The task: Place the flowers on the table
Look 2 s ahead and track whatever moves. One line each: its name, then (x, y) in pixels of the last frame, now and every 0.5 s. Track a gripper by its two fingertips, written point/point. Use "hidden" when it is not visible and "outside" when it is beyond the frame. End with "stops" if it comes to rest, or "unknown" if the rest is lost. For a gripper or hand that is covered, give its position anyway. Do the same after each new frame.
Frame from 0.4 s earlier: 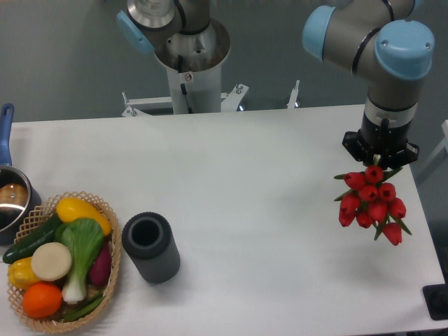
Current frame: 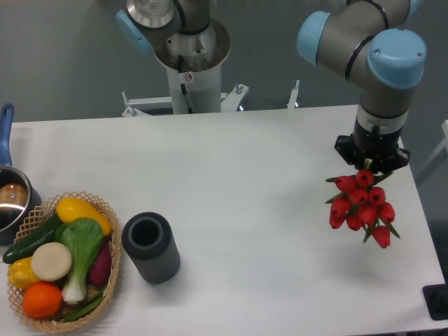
red tulip bouquet: (362, 201) (332, 215) (287, 230) (270, 253) (270, 253)
gripper: (368, 175)/(367, 174) (341, 188)/(338, 187) (301, 207)/(293, 203) (311, 219)/(273, 203) (332, 207)/(293, 195)

